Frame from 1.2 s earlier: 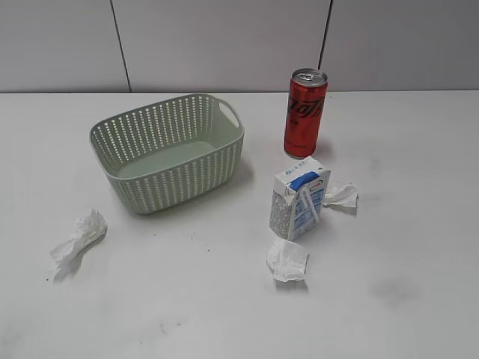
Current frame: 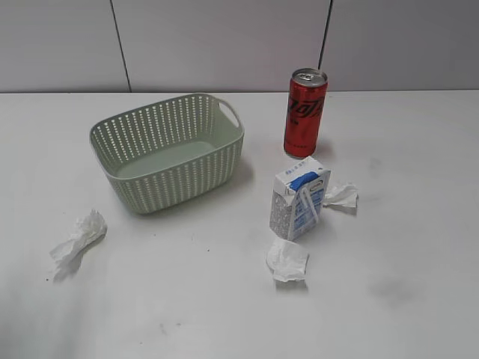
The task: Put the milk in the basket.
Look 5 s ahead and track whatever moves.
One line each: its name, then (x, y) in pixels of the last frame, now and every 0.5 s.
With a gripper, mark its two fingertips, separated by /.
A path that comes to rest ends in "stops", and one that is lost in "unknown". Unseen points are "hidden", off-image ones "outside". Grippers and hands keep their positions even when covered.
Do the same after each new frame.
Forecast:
blue and white milk carton: (299, 199) (299, 199) (299, 199) (299, 199) (298, 200) (268, 136) (215, 100) (164, 135) (164, 138) (166, 139) (168, 141)
robot's left gripper: outside (148, 32)/(188, 54) (279, 131)/(313, 164) (287, 172)/(317, 205) (293, 199)/(311, 218) (283, 146)/(298, 163) (153, 51)/(171, 62) (158, 126)/(173, 135) (160, 137)/(185, 152) (115, 29)/(155, 47) outside

